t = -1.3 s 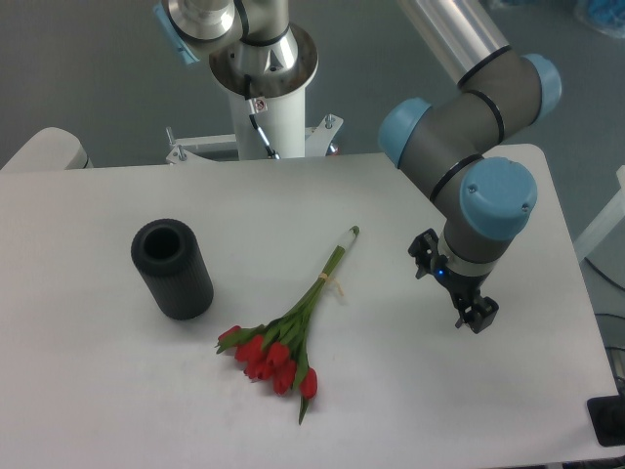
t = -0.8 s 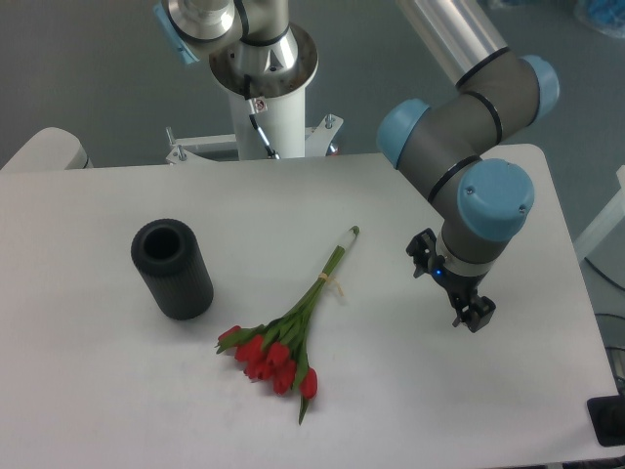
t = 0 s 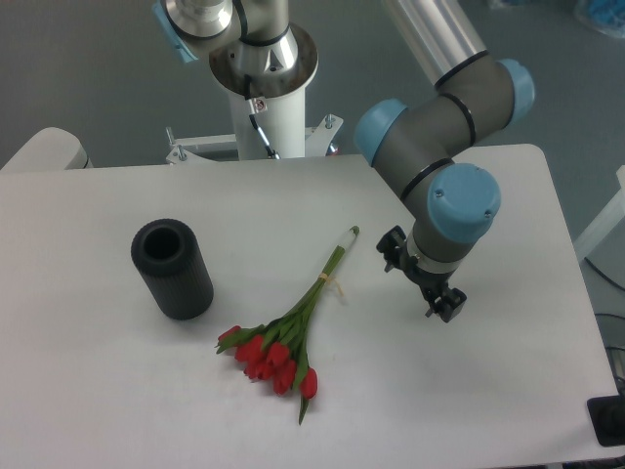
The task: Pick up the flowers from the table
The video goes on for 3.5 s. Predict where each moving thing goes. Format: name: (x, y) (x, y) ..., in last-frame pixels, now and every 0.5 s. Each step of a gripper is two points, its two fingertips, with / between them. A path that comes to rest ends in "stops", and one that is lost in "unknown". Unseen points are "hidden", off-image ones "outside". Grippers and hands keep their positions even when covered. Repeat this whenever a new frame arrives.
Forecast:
bouquet of red tulips: (287, 338) (287, 338) (287, 338) (287, 338) (287, 338) (287, 338) (309, 336) (346, 333)
gripper: (429, 310)/(391, 270) (404, 303)/(366, 266) (390, 303)/(351, 267) (381, 300)/(341, 268) (336, 310)/(294, 283) (313, 318)/(295, 307) (325, 308)/(325, 308) (363, 304)/(363, 304)

